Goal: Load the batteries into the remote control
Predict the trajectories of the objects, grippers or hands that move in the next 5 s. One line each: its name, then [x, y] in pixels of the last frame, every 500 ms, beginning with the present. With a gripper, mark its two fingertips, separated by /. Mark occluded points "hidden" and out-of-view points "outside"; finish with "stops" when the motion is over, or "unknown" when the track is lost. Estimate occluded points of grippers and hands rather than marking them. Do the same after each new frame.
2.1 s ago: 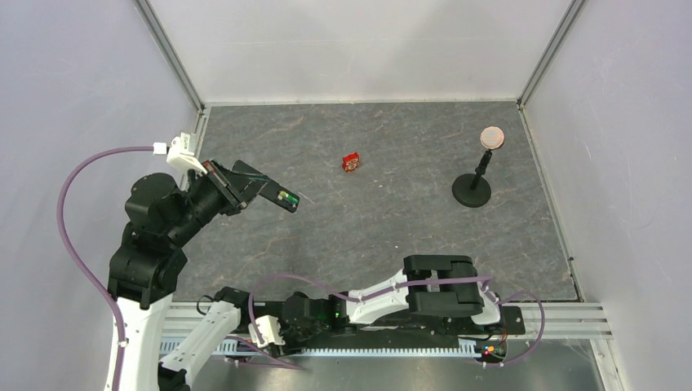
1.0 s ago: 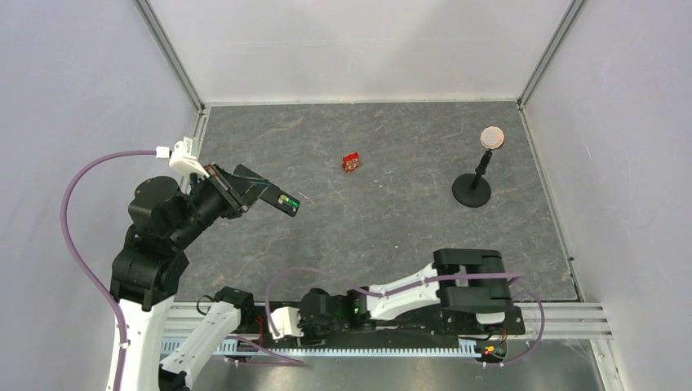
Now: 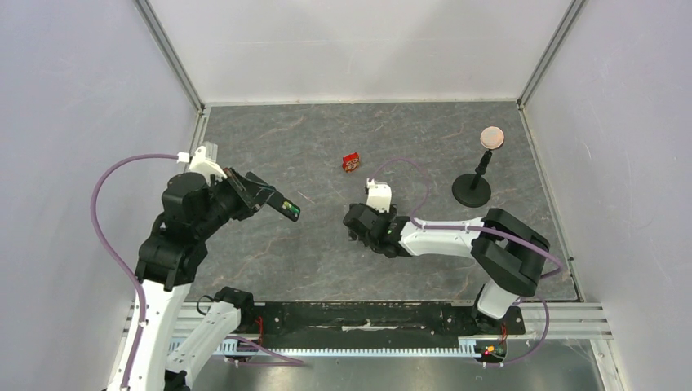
black remote control: [272, 197] [275, 203] [278, 211] [280, 212] [268, 210] [261, 206] stops
small black battery cover: hidden [368, 237] [363, 237] [337, 239] [336, 239] [337, 240] [337, 243] [336, 244] [336, 244] hidden hidden
robot's left gripper: [271, 188]/[273, 187] [271, 195]/[274, 194] [277, 208]/[279, 207] [278, 205]/[280, 204] [262, 201]/[264, 200] [253, 197]/[256, 195] stops
robot's right gripper: [356, 226]/[380, 226] [371, 219]/[387, 219] [389, 232]/[393, 232] [346, 238]/[351, 238] [339, 232]/[357, 223] [333, 224]/[347, 211] [350, 236]/[362, 223] [349, 250]/[360, 229] [337, 250]/[341, 228] [338, 249]/[339, 237] [338, 248]/[341, 237]

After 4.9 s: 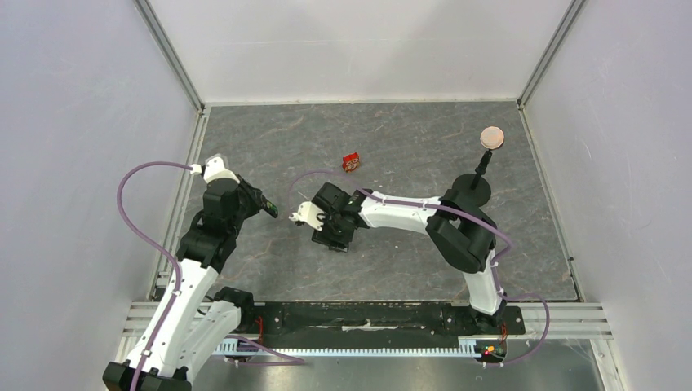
black remote control: [262, 202] [276, 205] [297, 208] [308, 210] [312, 210] [315, 211] stops
robot's left gripper: [255, 192]/[257, 191] [264, 194]/[267, 193] [298, 208]/[299, 207] [306, 200]/[308, 200] [311, 202]/[313, 202] [315, 207]/[316, 207] stops
robot's right gripper: [338, 249]/[341, 236] [344, 248]/[348, 238] [338, 230]/[344, 221] [328, 230]/[335, 221] stops

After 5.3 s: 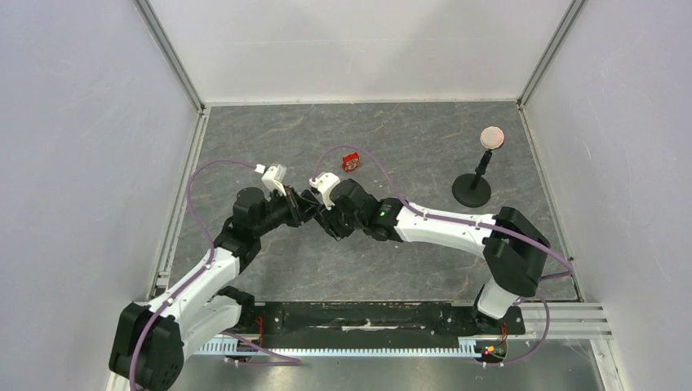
black remote control: [320, 210] [319, 205] [317, 200] [316, 195] [315, 190] [319, 190] [319, 184] [317, 179] [315, 175] stops
small black battery cover: hidden hidden hidden hidden hidden [338, 202] [338, 196] [336, 190] [336, 186] stops
robot's left gripper: [321, 207]/[323, 207] [321, 206]/[322, 206] [320, 199]/[322, 198] [316, 190]/[317, 189] [317, 186]/[317, 184] [317, 185]/[317, 183] [315, 176]/[315, 174] [313, 170]/[313, 169] [312, 168]/[312, 166] [309, 161]/[308, 160] [308, 161]/[308, 160]
robot's right gripper: [328, 226]/[335, 219] [327, 226]/[336, 218] [325, 220]/[335, 211] [325, 210]/[336, 200] [320, 201]/[338, 187] [324, 177]/[349, 165] [346, 180]/[365, 181] [338, 182]/[348, 181] [334, 187]/[339, 187] [330, 182]/[332, 182] [320, 179]/[321, 180]

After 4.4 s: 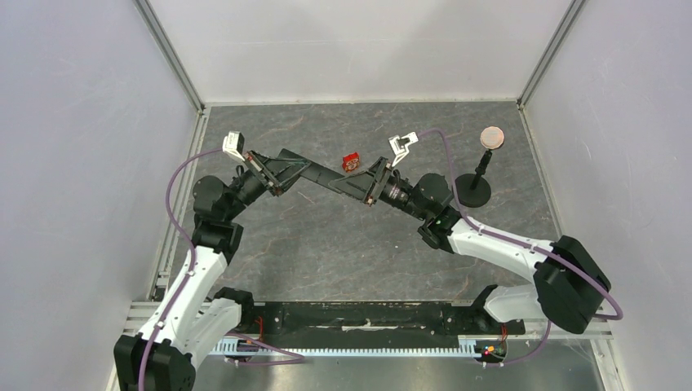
black remote control: [314, 172] [314, 171] [314, 174] [319, 188] [321, 197] [320, 203] [338, 193] [359, 184] hidden [415, 212] [415, 212]
small black battery cover: [335, 183] [335, 181] [334, 184] [336, 205] [334, 217] [332, 223] [346, 213] [363, 203] hidden [422, 226] [422, 226]
robot's left gripper: [310, 162]/[309, 161] [308, 161]/[308, 160] [308, 163]/[308, 162] [318, 176]/[318, 175] [322, 192]/[323, 193] [322, 194]/[323, 195] [317, 189]/[323, 192] [271, 206]/[291, 198] [272, 212]/[292, 203] [271, 220]/[293, 209] [259, 222]/[280, 212]
robot's right gripper: [330, 183]/[333, 183] [324, 180]/[325, 181] [317, 180]/[319, 182] [342, 189]/[345, 179] [332, 217]/[332, 200] [326, 220]/[325, 216] [325, 212]/[326, 211] [398, 209]/[401, 208] [420, 220]/[427, 219] [408, 207]/[427, 205] [479, 196]/[514, 209]

